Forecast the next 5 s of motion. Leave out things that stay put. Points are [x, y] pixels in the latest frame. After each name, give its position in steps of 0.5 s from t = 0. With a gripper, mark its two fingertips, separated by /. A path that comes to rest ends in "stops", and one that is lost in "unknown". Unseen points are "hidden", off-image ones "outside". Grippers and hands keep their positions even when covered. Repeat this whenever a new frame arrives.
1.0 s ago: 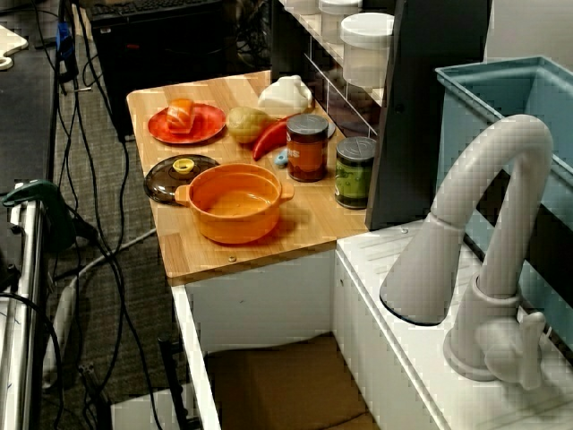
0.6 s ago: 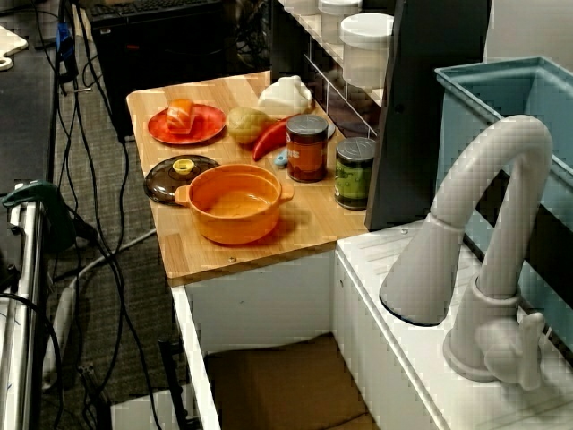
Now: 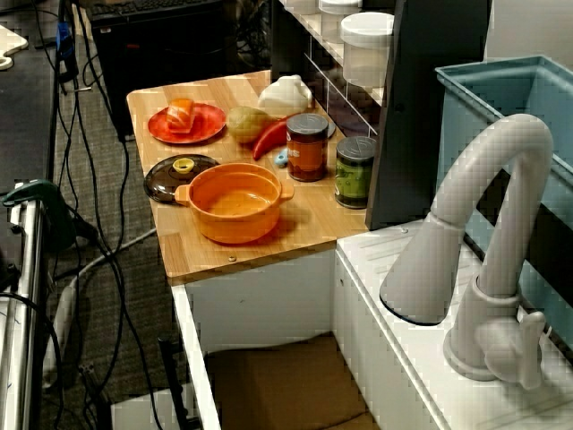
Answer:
black robot gripper: outside [194, 36]/[231, 33] [175, 52]/[215, 49] [162, 57]/[204, 53] [158, 56]/[201, 50] [163, 54]/[205, 49] [164, 58]/[207, 52] [167, 67]/[211, 60] [164, 83]/[206, 81] [159, 97]/[200, 99] [150, 96]/[192, 99]

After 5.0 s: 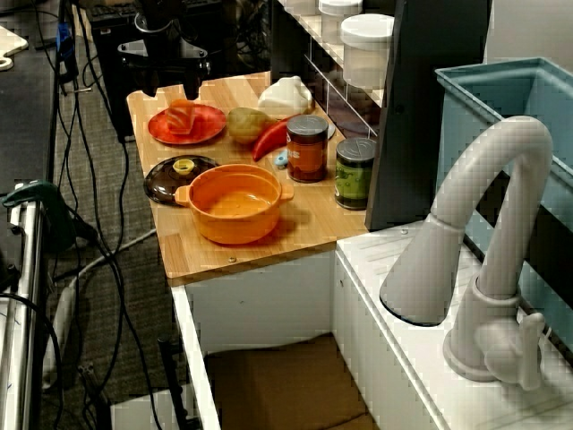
orange salmon sushi toy: [180, 116] [180, 116] [180, 116] [180, 116] [179, 116] [179, 115] [182, 107] [188, 79] [192, 84] [195, 88] [199, 93]
black robot gripper: [150, 96]/[192, 99] [158, 94]/[198, 96] [161, 100]/[201, 103] [156, 109]/[196, 114] [158, 116]/[194, 123] [161, 120]/[194, 129] [166, 113]/[199, 122] [171, 84]/[205, 92] [174, 86]/[207, 98] [178, 89]/[209, 104] [182, 91]/[211, 109]

